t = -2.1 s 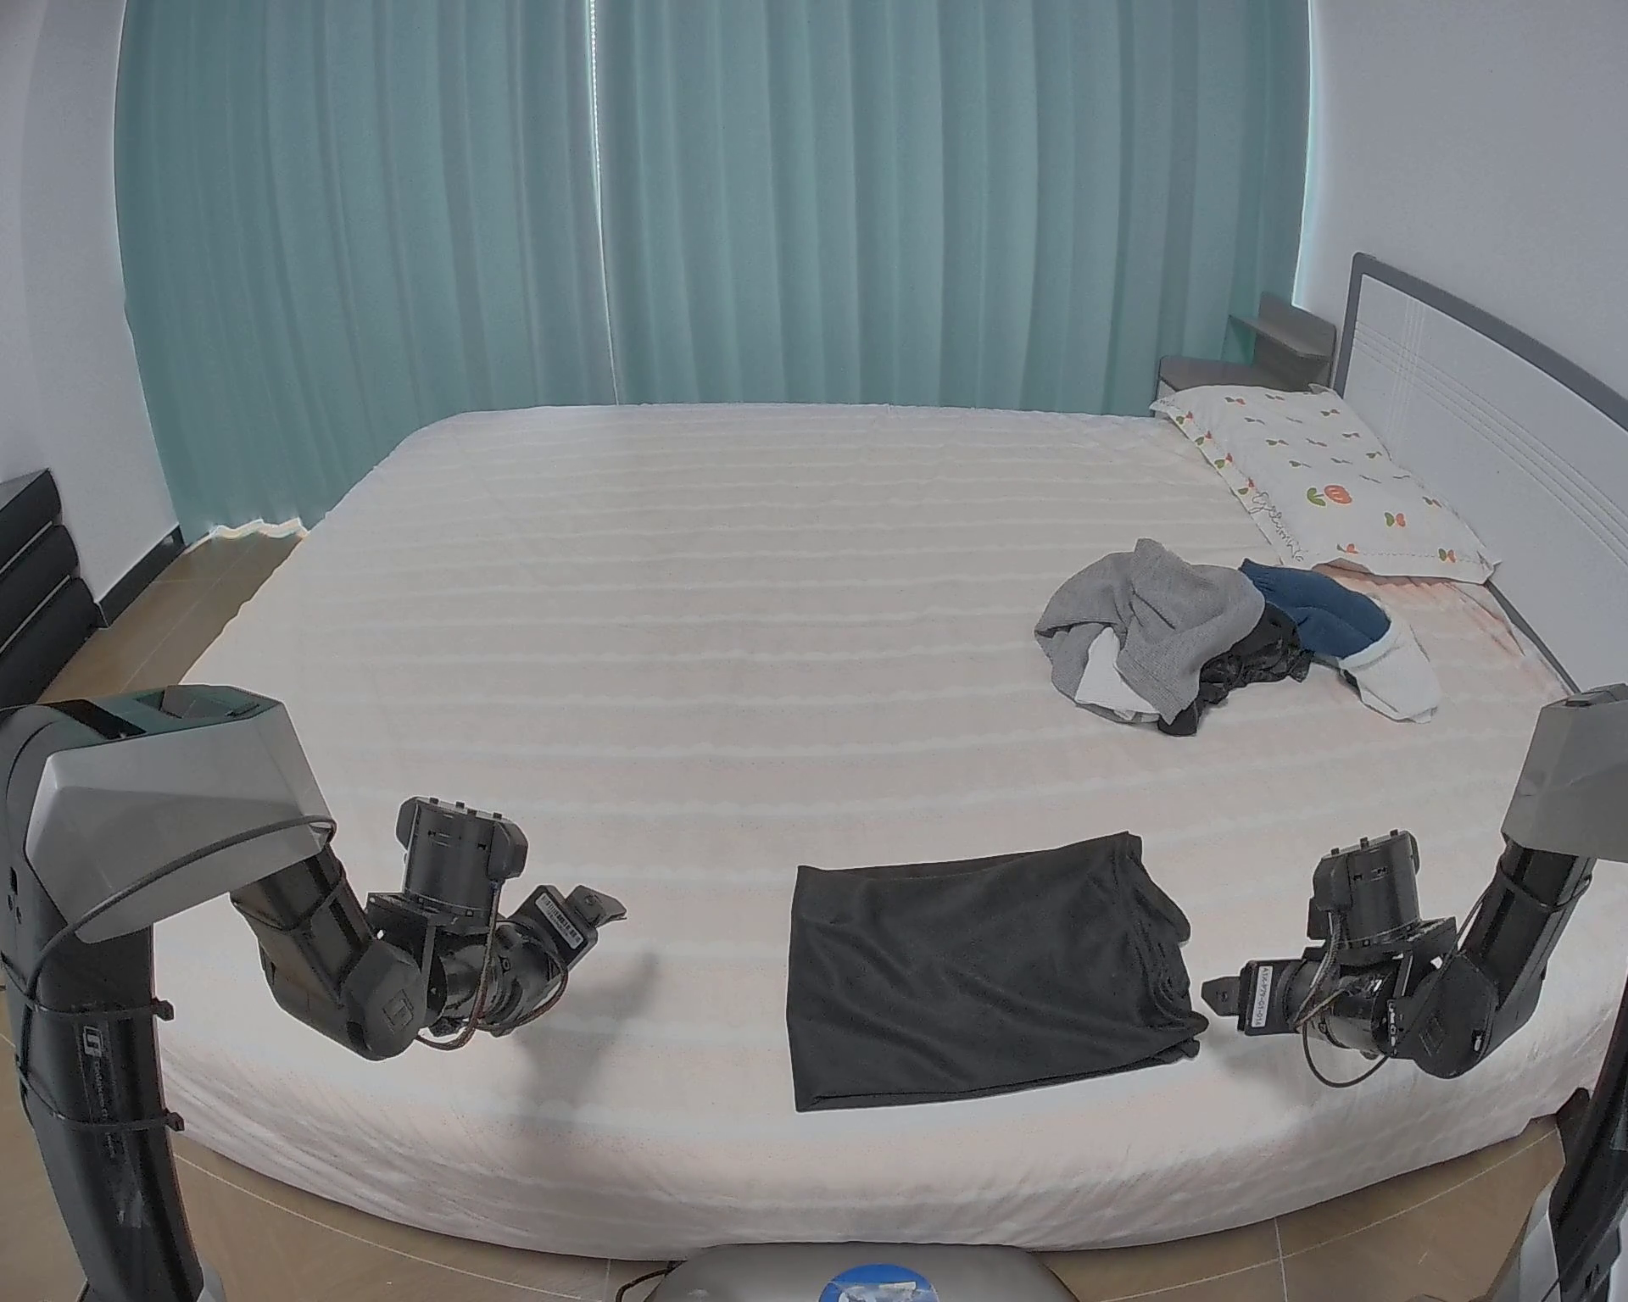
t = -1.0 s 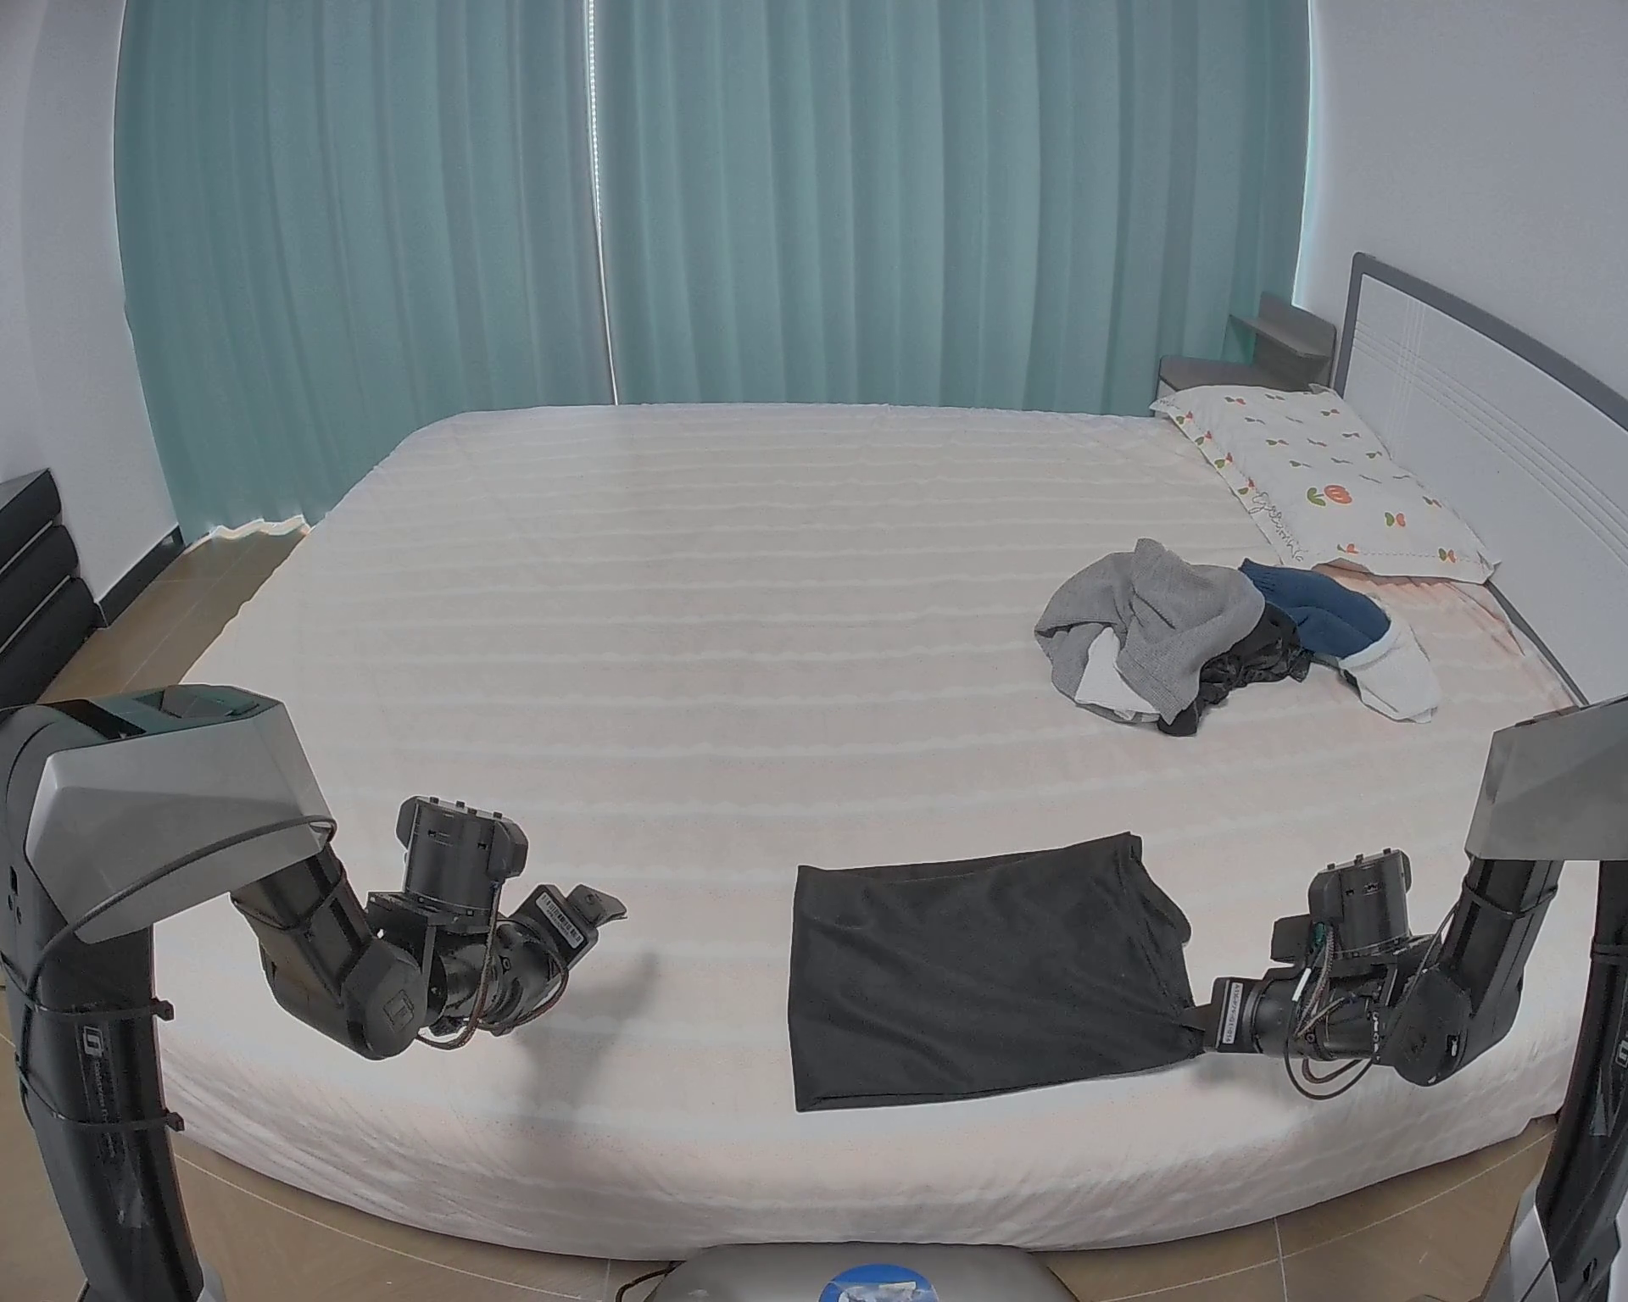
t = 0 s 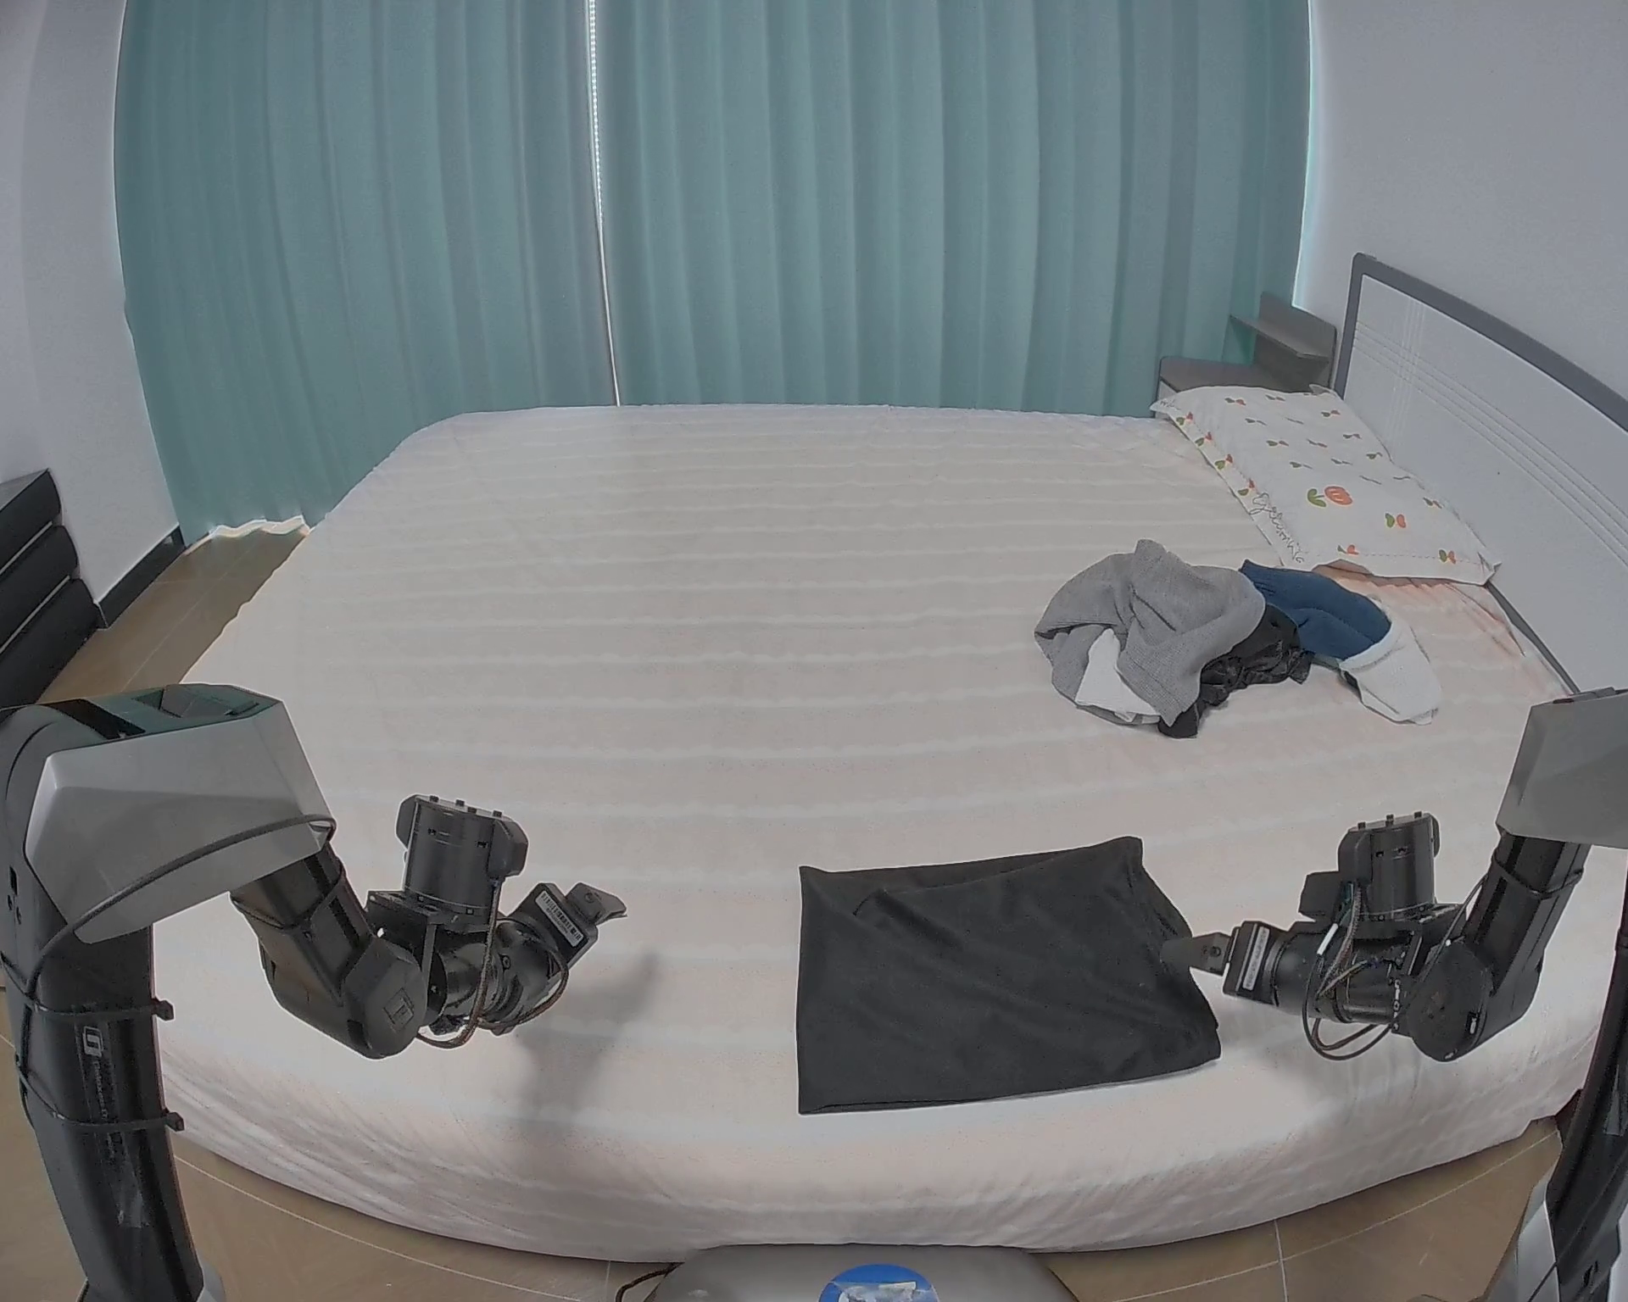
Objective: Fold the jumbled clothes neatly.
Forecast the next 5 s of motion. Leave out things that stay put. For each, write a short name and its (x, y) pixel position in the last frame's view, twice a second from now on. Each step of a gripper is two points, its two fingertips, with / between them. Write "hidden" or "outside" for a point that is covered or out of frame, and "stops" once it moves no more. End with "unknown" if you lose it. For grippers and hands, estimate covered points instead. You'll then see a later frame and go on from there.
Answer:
robot's right gripper: (1169, 942)/(1249, 968) (1143, 827)/(1204, 892) (1110, 806)/(1160, 878) (1121, 841)/(1139, 866) (1156, 843)/(1159, 847) (1173, 839)/(1175, 843) (1185, 841)/(1188, 845) (1191, 845)/(1194, 849) (1172, 823)/(1213, 893) (1187, 936)/(1246, 976) (1170, 966)/(1229, 998)

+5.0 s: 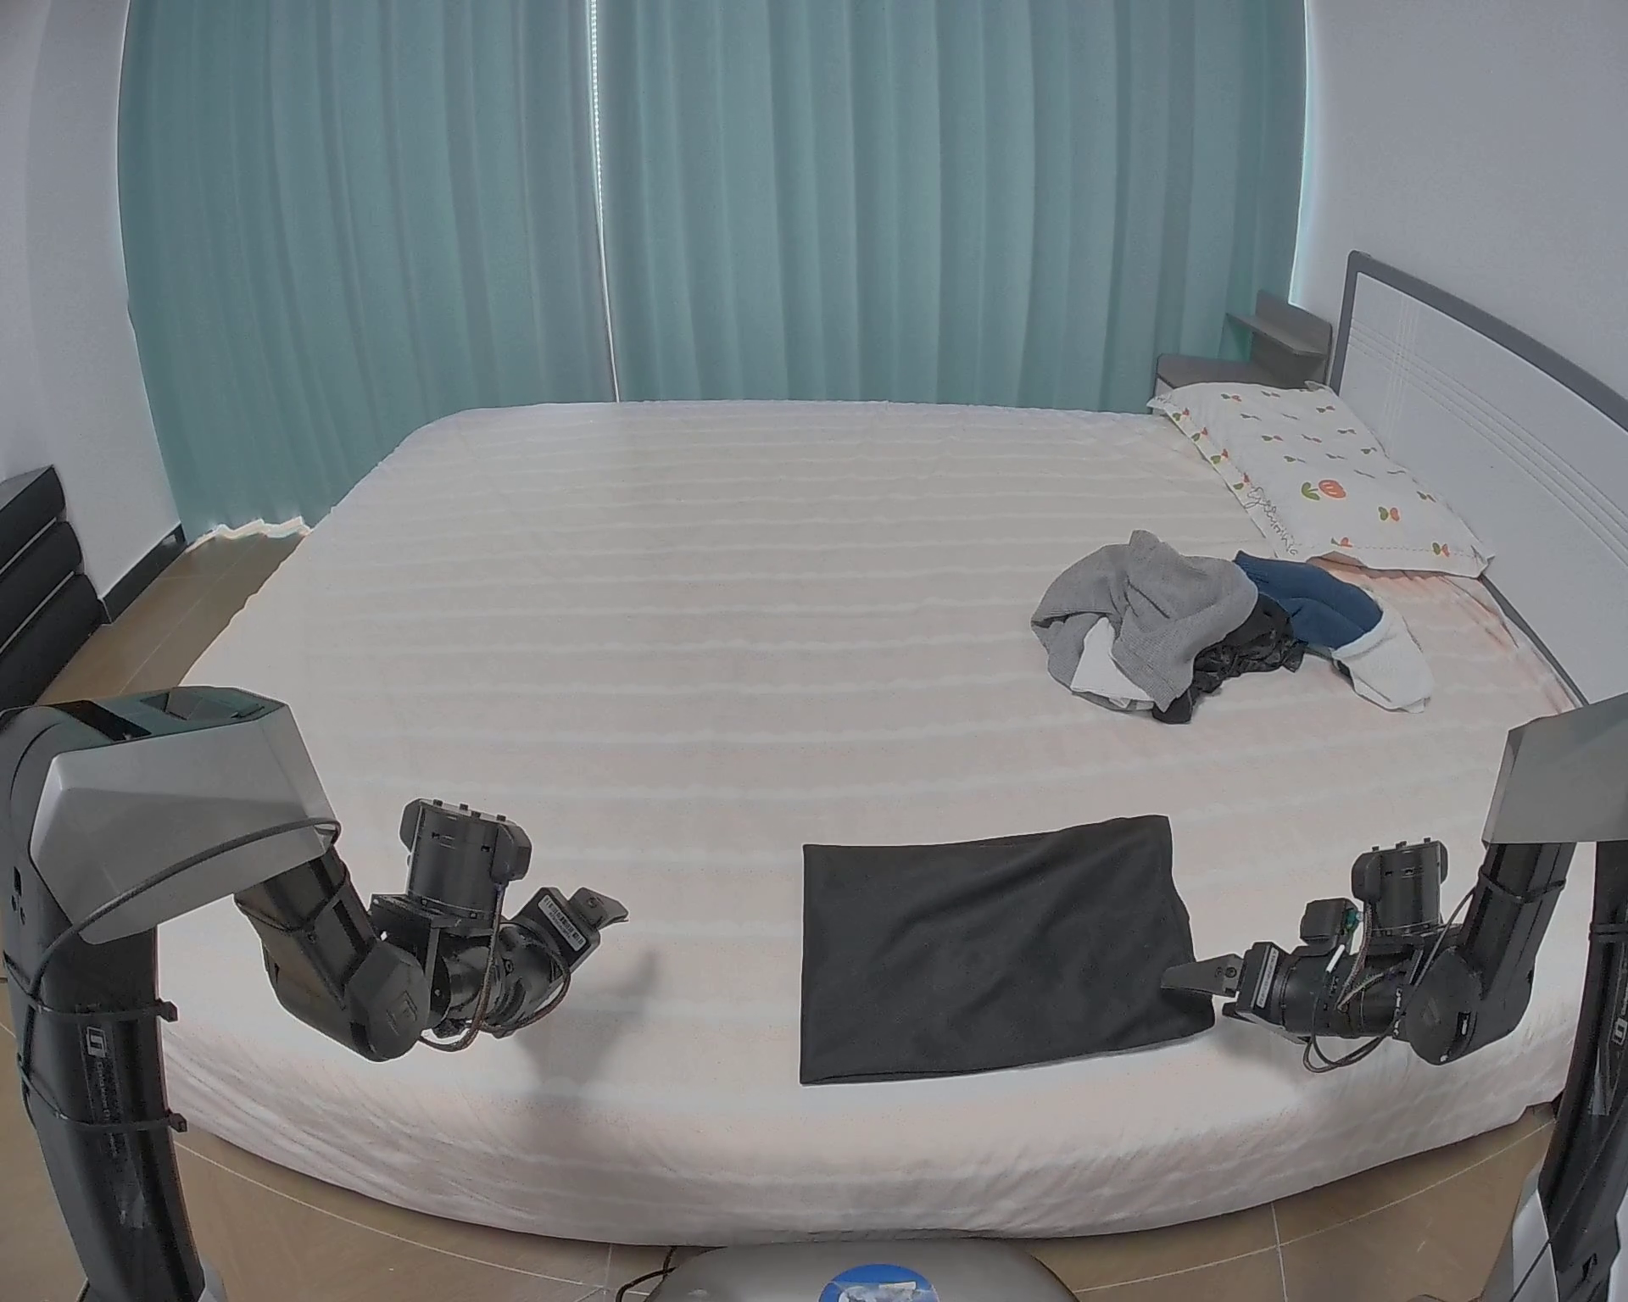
folded black trousers: (1000, 951) (1001, 951) (1008, 952) (1010, 954) (1010, 954) (1010, 954) (959, 957) (925, 961) (917, 968) (909, 974) (906, 976)
robot's left gripper: (543, 992)/(619, 916) (543, 992)/(619, 916) (543, 992)/(619, 915) (543, 992)/(619, 915) (545, 987)/(620, 909) (556, 979)/(631, 901) (558, 977)/(635, 899) (548, 970)/(622, 891) (541, 950)/(616, 868) (612, 953)/(706, 901) (652, 963)/(752, 932)
robot's right gripper: (1170, 966)/(1229, 998) (1206, 1011)/(1209, 1012) (1220, 1021)/(1224, 1022) (1201, 1002)/(1252, 1014) (1229, 854)/(1276, 919) (1245, 814)/(1278, 894) (1242, 821)/(1275, 900) (1239, 823)/(1272, 903) (1239, 826)/(1272, 905) (1237, 832)/(1271, 910) (1230, 837)/(1267, 911)

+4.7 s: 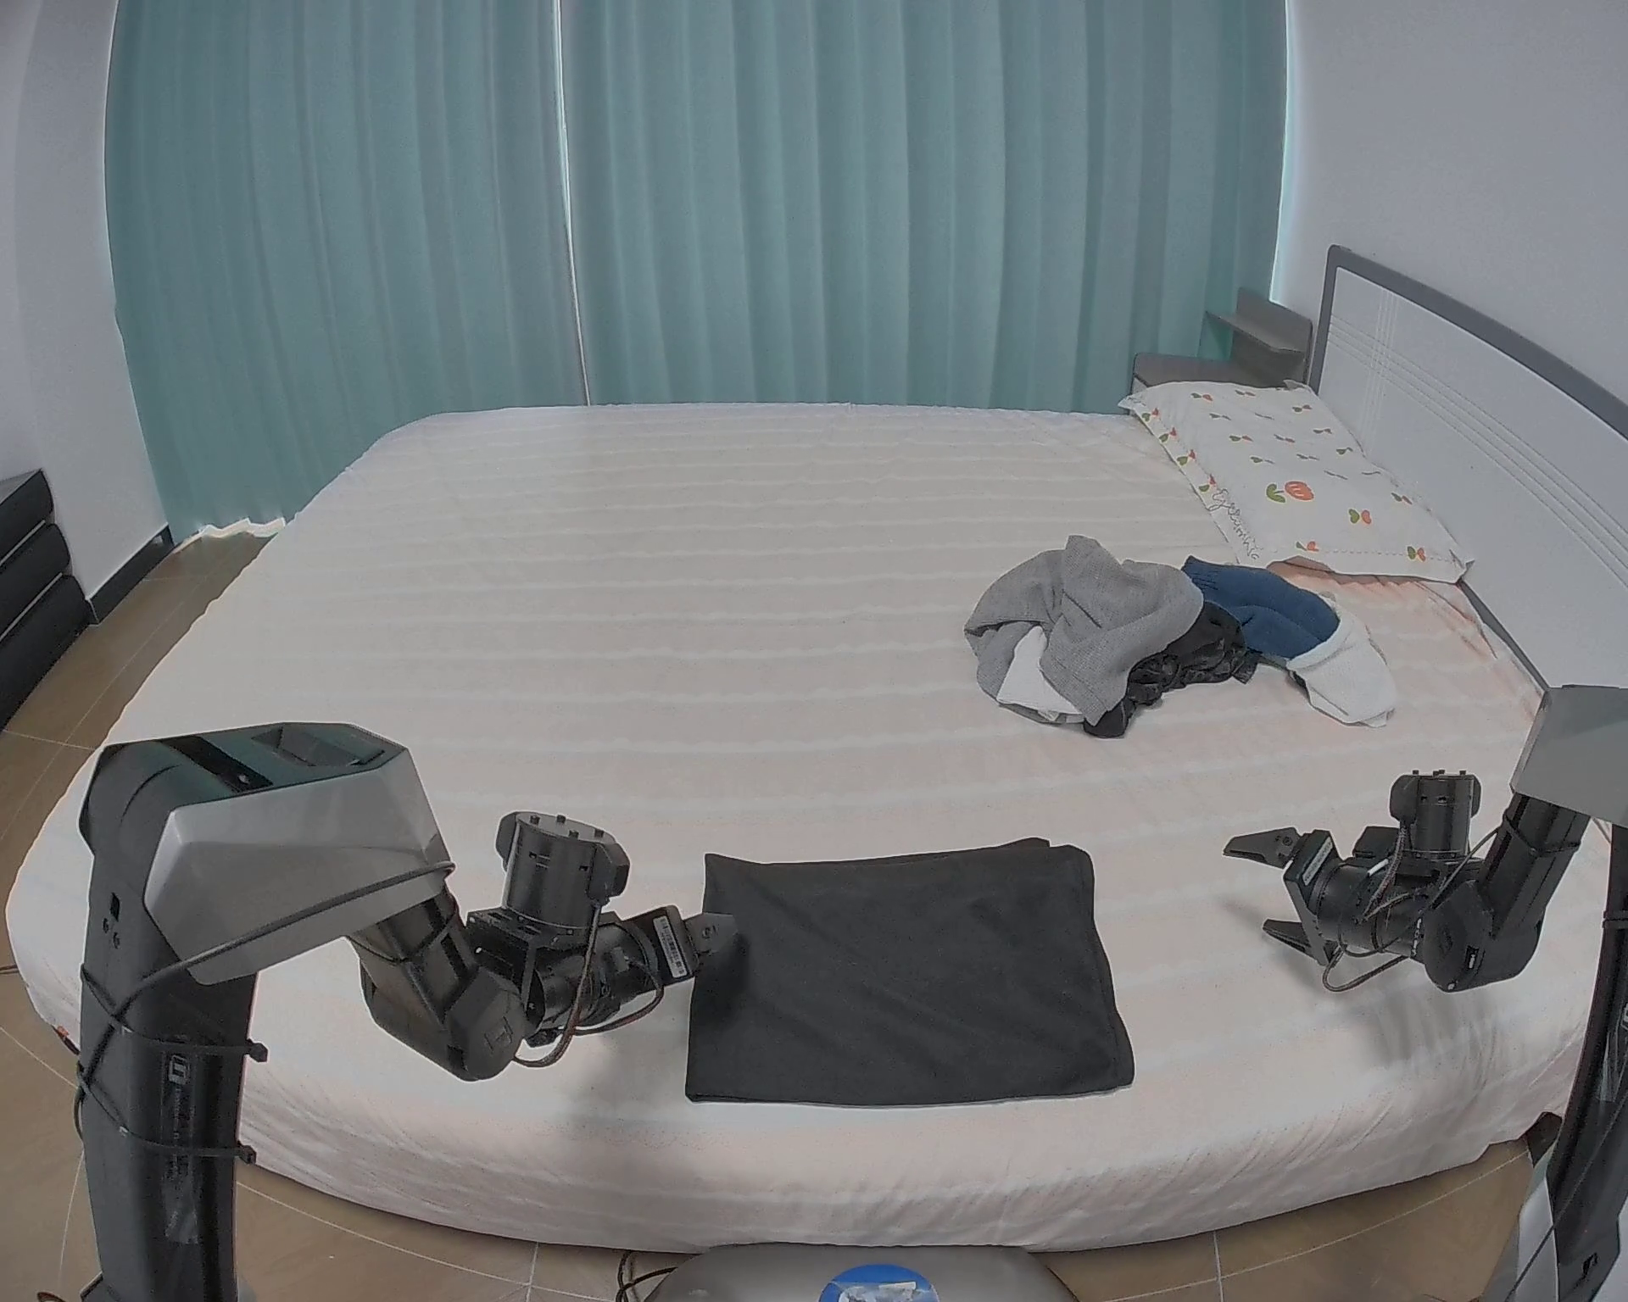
folded black trousers: (906, 976) (906, 976) (906, 976) (902, 976) (899, 976) (903, 975) (908, 981) (903, 986) (899, 989) (894, 994) (887, 1005)
robot's left gripper: (627, 959)/(727, 926) (662, 959)/(761, 926) (682, 966)/(758, 938) (709, 961)/(716, 958) (707, 956)/(713, 954) (706, 959)/(713, 956) (702, 958)/(709, 955) (691, 959)/(698, 956) stops
robot's right gripper: (1233, 839)/(1269, 914) (1229, 839)/(1266, 912) (1228, 843)/(1265, 916) (1228, 843)/(1265, 917) (1228, 844)/(1265, 917) (1227, 844)/(1264, 917) (1210, 853)/(1250, 925) stops

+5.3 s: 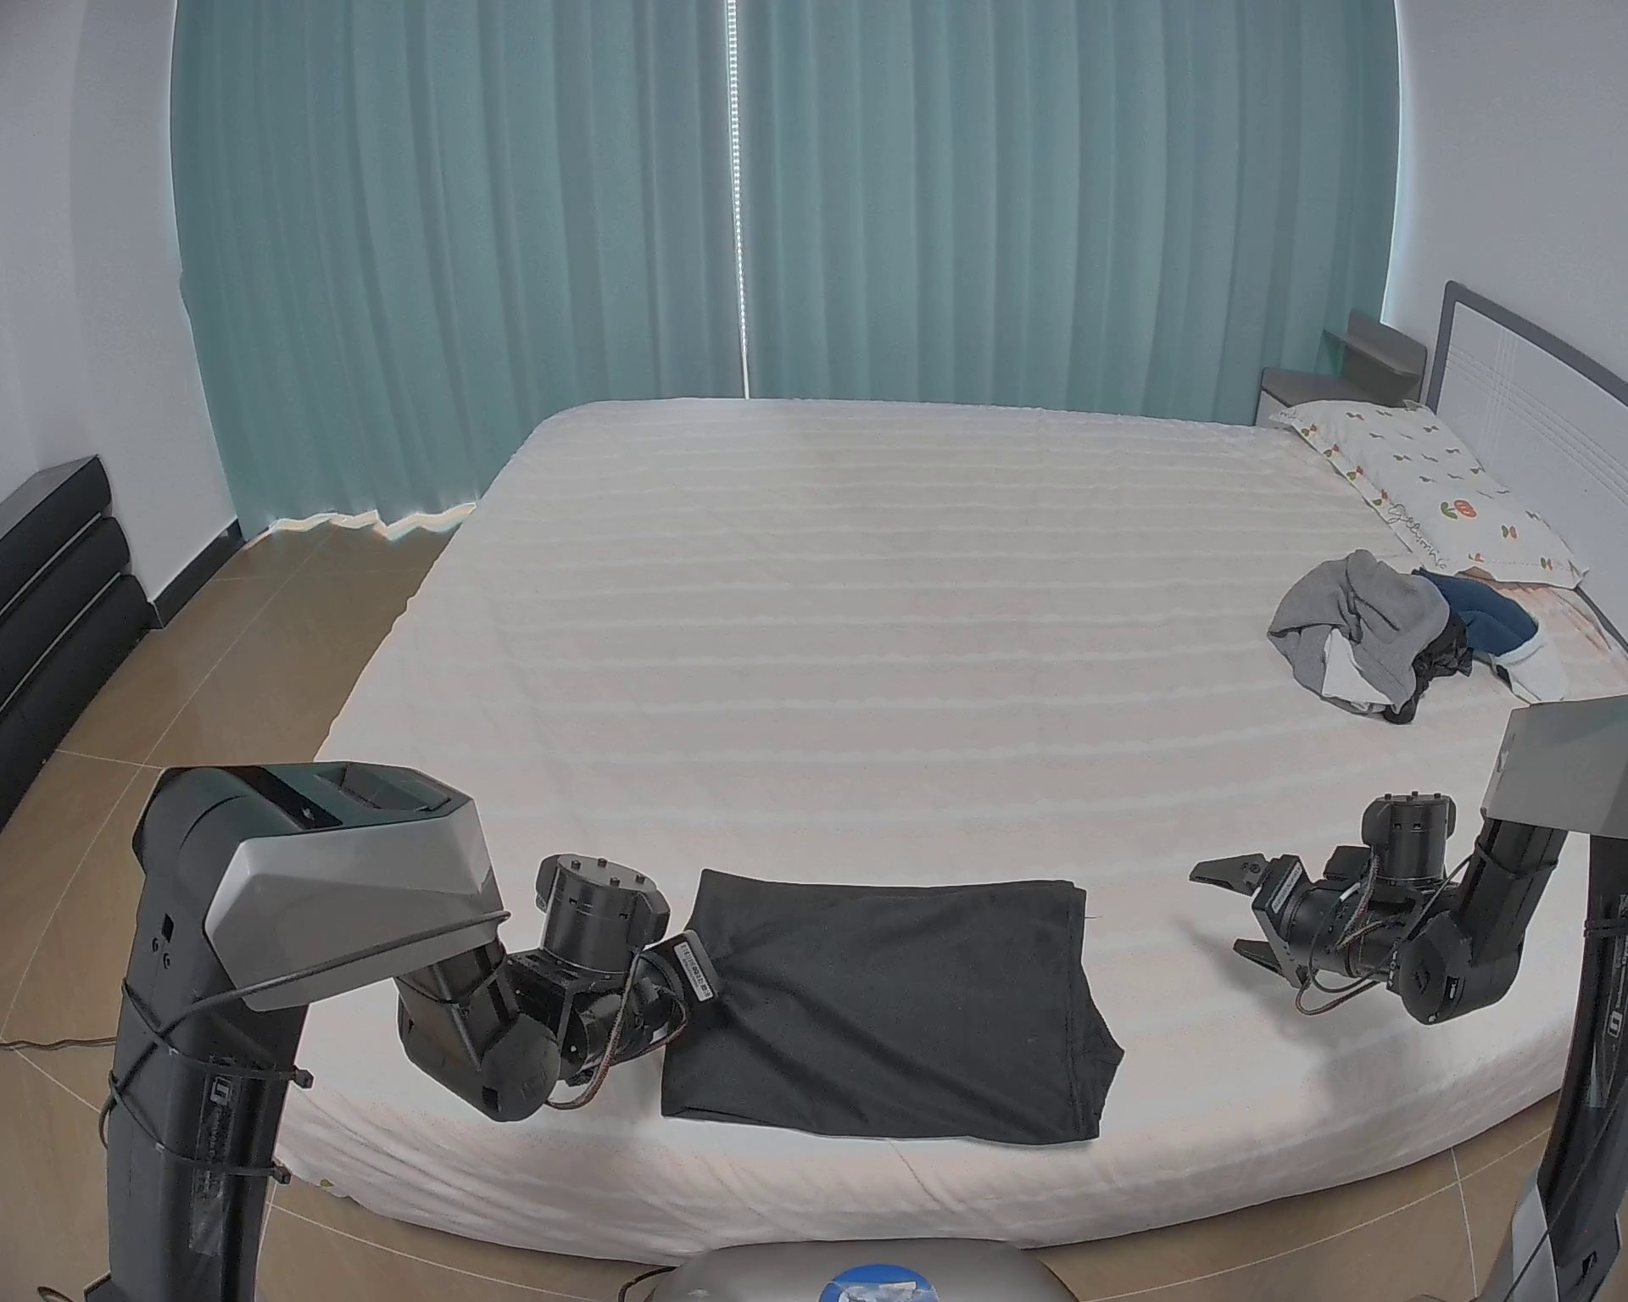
robot's left gripper: (680, 969)/(691, 964) (637, 988)/(734, 946) (602, 981)/(692, 929) (564, 951)/(660, 902) (436, 852)/(543, 801) (236, 769)/(357, 729) (9, 845)/(115, 847) outside outside/(62, 1042) (56, 1062)/(172, 1129) (36, 1066)/(137, 1101)
robot's right gripper: (1201, 862)/(1241, 933) (1201, 863)/(1241, 934) (1189, 868)/(1231, 939) (1206, 855)/(1255, 927) (1291, 776)/(1349, 850) (1472, 822)/(1532, 847) (1586, 988)/outside (1582, 1076)/outside (1558, 1067)/outside (1533, 1090)/(1619, 1035) (1533, 1090)/(1618, 1035)

